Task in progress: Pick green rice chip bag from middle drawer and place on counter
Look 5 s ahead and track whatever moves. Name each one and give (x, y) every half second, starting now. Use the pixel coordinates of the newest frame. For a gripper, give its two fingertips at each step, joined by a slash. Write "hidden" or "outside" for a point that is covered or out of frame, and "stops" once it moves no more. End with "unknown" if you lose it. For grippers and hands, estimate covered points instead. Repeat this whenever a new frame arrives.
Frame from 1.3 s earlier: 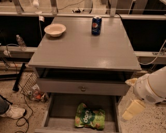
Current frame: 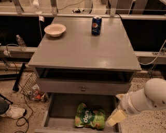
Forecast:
green rice chip bag: (89, 117) (89, 117) (89, 117) (89, 117) (89, 117) (89, 117) (89, 117) (89, 117) (90, 118) (91, 115) (92, 111)
robot gripper with yellow padded fingers: (116, 96)/(107, 125) (111, 98)/(102, 125) (106, 99)/(96, 125) (103, 101)/(93, 126) (103, 103)/(93, 126) (102, 105)/(92, 126) (102, 107)/(93, 126) (102, 110)/(94, 125) (99, 116)/(96, 122) (101, 111)/(98, 118) (102, 108)/(100, 114)

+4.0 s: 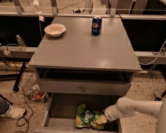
green rice chip bag: (90, 118) (91, 115) (92, 111) (93, 106) (93, 102) (92, 102) (90, 106) (88, 110) (89, 110) (92, 105) (93, 101)
robot gripper with yellow padded fingers: (99, 116)/(96, 122) (101, 111)/(98, 118) (102, 108)/(100, 114) (104, 101)/(102, 108) (105, 93)/(102, 102) (103, 92)/(101, 100) (99, 95)/(98, 104) (96, 100)/(96, 108) (98, 100)/(97, 108) (101, 96)/(101, 104) (102, 92)/(102, 100)

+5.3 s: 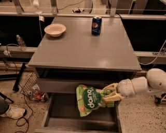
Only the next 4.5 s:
green rice chip bag: (93, 99) (93, 96) (92, 86) (91, 72) (89, 54) (91, 44) (94, 40) (93, 40) (94, 42) (94, 43)
robot gripper with yellow padded fingers: (103, 90)/(102, 98) (103, 85)/(103, 94) (103, 73)/(104, 84) (102, 58)/(104, 69) (100, 41)/(102, 51) (102, 34)/(102, 43) (104, 32)/(104, 41) (104, 30)/(103, 42) (107, 24)/(105, 47) (109, 21)/(107, 50)

